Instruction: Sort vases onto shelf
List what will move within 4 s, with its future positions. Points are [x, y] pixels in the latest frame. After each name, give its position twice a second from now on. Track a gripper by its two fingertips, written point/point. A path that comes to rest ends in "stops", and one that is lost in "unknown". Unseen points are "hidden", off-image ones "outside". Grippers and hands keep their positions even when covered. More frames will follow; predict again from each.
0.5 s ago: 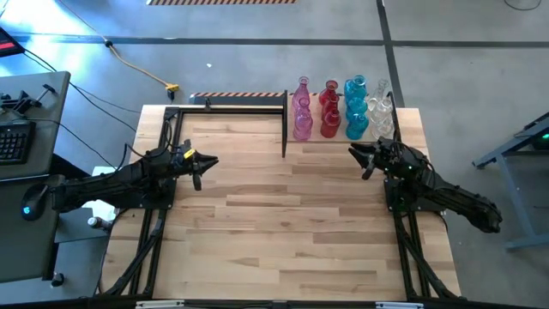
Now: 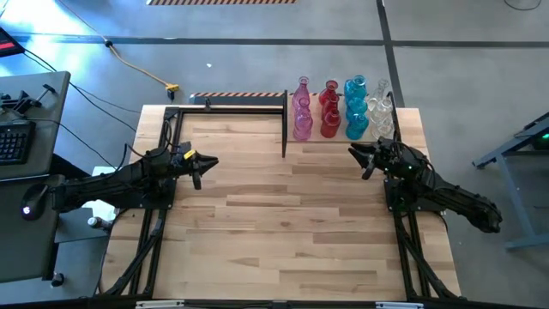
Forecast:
robot's right gripper: [348, 148]/[351, 144] [348, 148]/[351, 144] [346, 155]/[348, 151] [344, 165]/[345, 160] stops

